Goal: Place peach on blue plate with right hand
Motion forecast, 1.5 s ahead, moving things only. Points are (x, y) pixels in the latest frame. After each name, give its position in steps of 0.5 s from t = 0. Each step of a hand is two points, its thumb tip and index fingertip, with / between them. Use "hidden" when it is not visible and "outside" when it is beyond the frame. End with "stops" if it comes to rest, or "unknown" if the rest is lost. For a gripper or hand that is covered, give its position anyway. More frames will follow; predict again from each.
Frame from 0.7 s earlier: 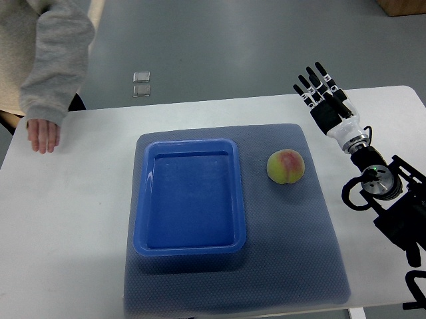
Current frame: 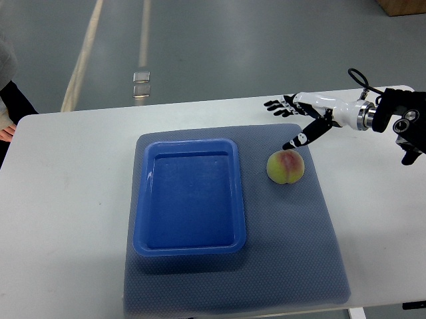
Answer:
yellow-red peach: (286, 167) (285, 165) (266, 160) (201, 163)
black-and-white robot hand (right): (284, 148)/(274, 114) (291, 177)/(276, 142) (271, 177)/(255, 144) (210, 181)/(186, 148)

